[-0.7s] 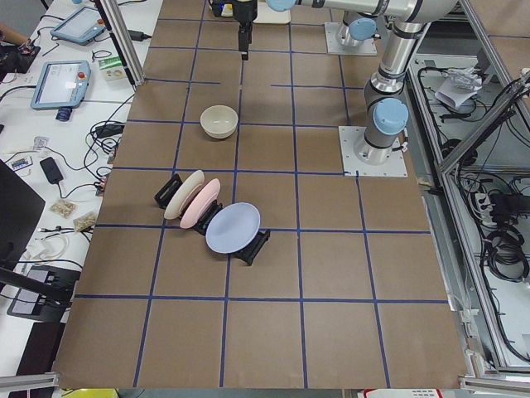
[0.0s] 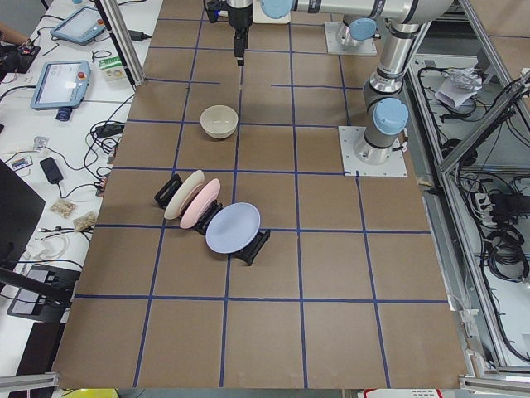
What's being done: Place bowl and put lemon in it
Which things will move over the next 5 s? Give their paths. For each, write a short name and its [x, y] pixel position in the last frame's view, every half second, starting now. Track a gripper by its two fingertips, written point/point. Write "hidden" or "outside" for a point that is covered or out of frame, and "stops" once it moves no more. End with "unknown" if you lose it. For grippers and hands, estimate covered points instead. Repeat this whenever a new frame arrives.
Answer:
cream bowl: [219, 122] [219, 122] [219, 122] [218, 122] [217, 120] [216, 119] [222, 97] [229, 73] [234, 74] [238, 76] [241, 76]
right gripper: [240, 66]/[240, 60] [230, 93]/[231, 85] [221, 120]/[222, 111] [213, 140]/[215, 130] [213, 137]/[214, 131] [212, 135]/[213, 131] [221, 112]/[221, 109] [231, 88]/[231, 85] [233, 89]/[233, 84] [235, 90]/[236, 84] [238, 87]/[239, 80]

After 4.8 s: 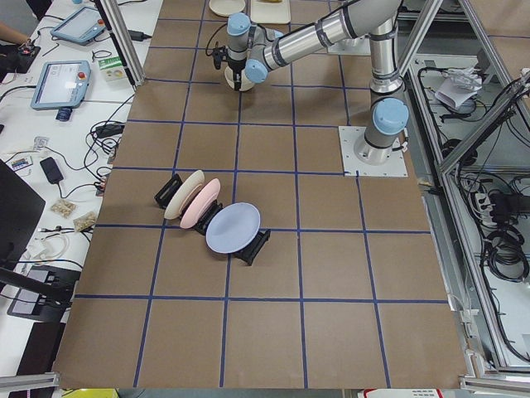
yellow lemon: hidden hidden [239, 35] [240, 44] [241, 60] [241, 72] [240, 77] stops
right gripper: [237, 90]/[238, 84] [240, 81]/[240, 75] [243, 72]/[243, 66] [245, 68]/[245, 61] stops
left gripper: outside outside [239, 40]/[239, 32] [240, 49]/[240, 41] [240, 65]/[240, 57] [241, 77]/[241, 68] [241, 79]/[241, 70] [242, 66]/[242, 58] [247, 53]/[247, 46] stops

